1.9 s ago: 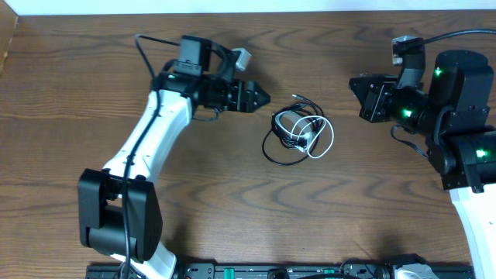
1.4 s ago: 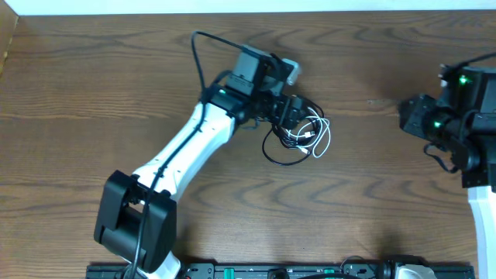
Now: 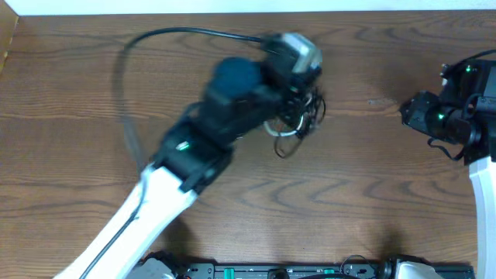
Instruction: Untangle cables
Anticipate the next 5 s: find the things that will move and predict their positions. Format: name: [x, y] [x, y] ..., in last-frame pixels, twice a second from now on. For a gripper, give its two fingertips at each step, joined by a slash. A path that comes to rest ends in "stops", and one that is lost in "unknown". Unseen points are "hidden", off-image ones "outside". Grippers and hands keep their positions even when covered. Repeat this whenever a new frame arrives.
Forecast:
white cable: [290, 122] [268, 127] [253, 131] [251, 133] [250, 134] [250, 135] [250, 130] [251, 125] [248, 131] [248, 121] [241, 135]
black cable: [301, 120] [291, 132] [285, 139] stops
robot's left gripper: [318, 66]/[320, 67] [261, 11]/[263, 12] outside outside outside outside outside outside [232, 0]/[234, 1] [240, 40]/[242, 41] [185, 83]/[187, 83]
robot's right gripper: [401, 106]/[418, 113] [356, 99]/[375, 100] [293, 105]/[311, 98] [245, 139]/[258, 126] [239, 145]/[249, 133] [240, 154]/[249, 138] [242, 163]/[247, 145] [240, 141]/[240, 141] [261, 73]/[261, 73] [323, 50]/[324, 50] [304, 87]/[311, 87]

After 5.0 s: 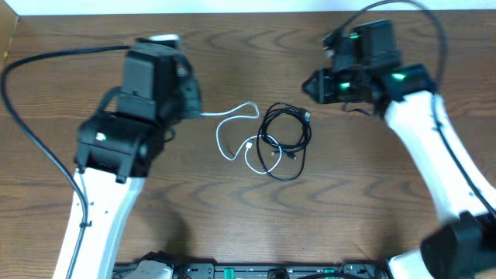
white cable: [241, 135] [217, 141] [212, 143] [214, 140] [227, 136] [244, 132] [247, 131] [248, 132] [248, 132] [253, 133] [259, 127]
black cable: [284, 138] [284, 138] [284, 138] [285, 137] [274, 134] [259, 132] [257, 131] [257, 131] [257, 131] [261, 132] [264, 120]
robot's left gripper: [185, 83]/[187, 83] [121, 97]/[122, 96] [117, 100]/[118, 100] [119, 101]/[121, 100] [135, 94]/[137, 93] [158, 87]/[178, 85] [200, 86]/[222, 89] [223, 114]/[242, 114] [227, 113]/[240, 114] [233, 119]/[239, 119] [244, 128]/[245, 128]
robot's right gripper: [304, 87]/[311, 87] [260, 129]/[268, 128] [261, 132]/[268, 132] [271, 126]/[272, 126] [266, 112]/[266, 112] [293, 64]/[293, 64] [307, 65]/[319, 64] [327, 67]/[342, 68] [327, 70]/[343, 71] [328, 72]/[343, 73] [327, 75]/[345, 75]

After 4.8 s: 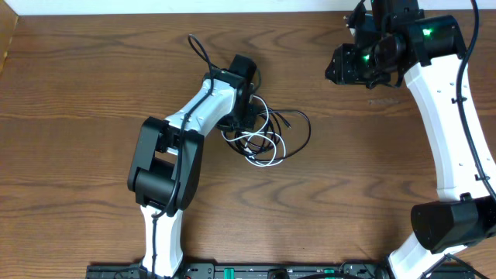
white cable: [257, 135] [263, 111] [267, 106] [269, 110] [262, 117] [253, 125] [264, 120] [310, 110] [315, 107] [313, 104] [312, 101]
black cable: [265, 133] [262, 95] [264, 93] [268, 110] [267, 118] [264, 125] [262, 127] [282, 103] [299, 105] [307, 107] [311, 109]
robot's left gripper: [244, 128]/[245, 128] [258, 66]/[259, 66] [263, 35]/[264, 36] [263, 21]/[264, 21] [252, 12]/[253, 13] [248, 16]/[249, 16] [235, 11]/[237, 12] [194, 32]/[196, 31] [216, 63]/[241, 64] [257, 73]/[280, 77] [285, 79]/[307, 86]
robot's right gripper: [328, 74]/[344, 75] [326, 71]/[344, 71] [309, 71]/[325, 68] [299, 88]/[314, 86] [285, 86]/[298, 83] [256, 89]/[270, 87] [264, 117]/[276, 115] [317, 106]/[317, 106] [311, 88]/[314, 87] [308, 91]/[308, 91] [351, 78]/[357, 79]

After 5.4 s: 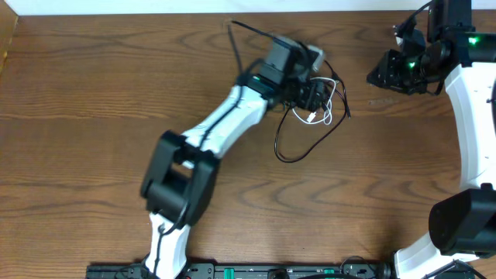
white cable: [315, 102] [316, 102] [302, 91] [290, 97] [288, 110] [284, 109] [280, 105] [286, 99] [286, 94] [271, 95] [269, 88]
black cable: [313, 112] [312, 113] [278, 98] [273, 97] [278, 102] [274, 99] [271, 96] [269, 94] [263, 89] [253, 83] [259, 82]
robot's left gripper: [311, 86]/[332, 96] [312, 94]/[313, 94] [300, 75]/[301, 76] [290, 73]/[291, 73] [295, 78]/[295, 78] [285, 72]/[286, 72] [285, 71]/[285, 71] [287, 63]/[287, 63] [274, 60]/[275, 60] [256, 65]/[257, 65] [271, 56]/[273, 56]
robot's right gripper: [369, 79]/[377, 81] [369, 81]/[379, 83] [322, 75]/[332, 73] [302, 79]/[312, 75] [341, 67]/[354, 69] [324, 78]/[337, 74] [297, 99]/[303, 86] [286, 103]/[288, 96] [326, 71]/[326, 71] [436, 55]/[436, 55] [379, 65]/[393, 66]

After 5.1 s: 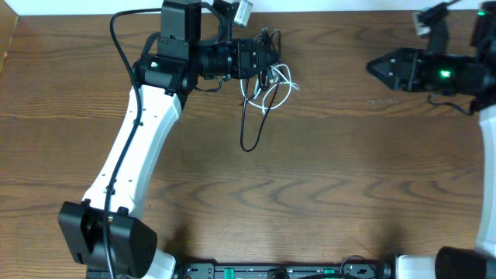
white cable: [269, 87] [265, 90] [261, 93] [259, 95] [258, 96] [255, 97] [251, 97] [251, 98] [251, 100] [258, 102] [266, 103]
black cable: [260, 82] [259, 87] [257, 91] [259, 95] [263, 98] [264, 100] [262, 101] [261, 102] [267, 96] [278, 100] [290, 106]
robot's left gripper: [276, 56]/[278, 56] [281, 60]/[282, 60] [281, 60]/[282, 60] [280, 59]/[282, 59] [273, 54]/[280, 49] [273, 55]/[280, 49] [270, 56]/[277, 50] [269, 57]/[277, 51] [266, 66]/[274, 60] [269, 66]/[275, 63] [266, 71]/[277, 69]
robot's right gripper: [366, 66]/[380, 67] [310, 72]/[321, 69] [281, 72]/[291, 71] [274, 79]/[283, 79] [306, 62]/[315, 63] [299, 61]/[307, 60] [283, 68]/[287, 64] [264, 78]/[267, 73] [281, 63]/[281, 63] [333, 69]/[333, 69] [333, 59]/[333, 59]

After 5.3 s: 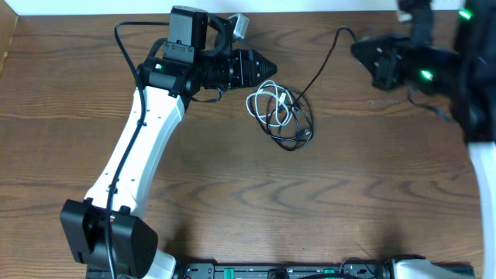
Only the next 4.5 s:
white cable: [270, 104] [286, 111] [306, 112] [322, 124] [320, 117] [317, 114] [308, 113] [279, 118] [267, 122] [267, 122]
black cable: [298, 110] [323, 122] [339, 124] [350, 124] [350, 123] [346, 120] [331, 113] [299, 115] [286, 123] [285, 124]
robot's left gripper: [263, 70]/[276, 69] [288, 89]/[304, 90] [312, 123]/[330, 125] [326, 141]/[346, 148] [327, 139]/[346, 147] [334, 145]/[335, 146] [301, 79]/[303, 79] [218, 45]/[219, 45] [217, 52]/[219, 52] [217, 59]/[219, 59]
robot's right gripper: [356, 49]/[356, 49] [394, 57]/[394, 57] [446, 64]/[446, 64] [453, 70]/[453, 70] [451, 76]/[451, 76] [448, 78]/[448, 78] [439, 75]/[439, 75] [418, 84]/[432, 91] [349, 73]/[370, 78] [284, 101]/[300, 102]

